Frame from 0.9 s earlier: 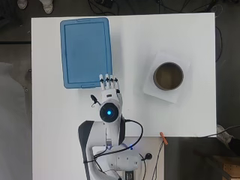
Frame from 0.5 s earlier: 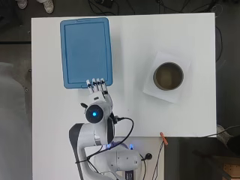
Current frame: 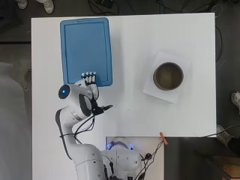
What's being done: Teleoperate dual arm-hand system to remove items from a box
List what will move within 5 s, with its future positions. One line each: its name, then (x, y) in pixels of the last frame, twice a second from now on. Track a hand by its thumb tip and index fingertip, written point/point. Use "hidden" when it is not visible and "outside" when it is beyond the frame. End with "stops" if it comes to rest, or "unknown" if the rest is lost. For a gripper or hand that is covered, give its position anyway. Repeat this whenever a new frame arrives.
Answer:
blue plastic lid: (86, 53) (84, 53) (79, 51) (81, 44) (81, 42) (80, 41) (80, 41) (80, 41) (80, 38) (79, 34) (79, 30)
white five-fingered robot hand: (80, 83)/(83, 73) (73, 81)/(76, 70) (56, 80)/(60, 74) (47, 81)/(41, 72) (73, 81)/(74, 71) (70, 81)/(72, 71) (69, 95)/(68, 86) (75, 89)/(76, 80) (73, 83)/(75, 75) (73, 77)/(75, 69) (76, 71)/(78, 61)

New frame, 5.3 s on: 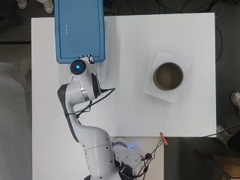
blue plastic lid: (79, 27) (79, 26) (94, 17) (83, 16) (66, 18) (62, 18) stops
red and white snack packet: hidden hidden (87, 63) (87, 62) (86, 60) (86, 59) hidden hidden (131, 68) hidden hidden
white five-fingered robot hand: (75, 68)/(79, 56) (81, 70)/(84, 62) (84, 54)/(89, 42) (86, 54)/(92, 42) (88, 59)/(95, 49) (87, 67)/(93, 55) (88, 63)/(93, 53) (106, 66)/(111, 56) (130, 72)/(132, 61) (142, 68)/(141, 54) (152, 64)/(148, 48)

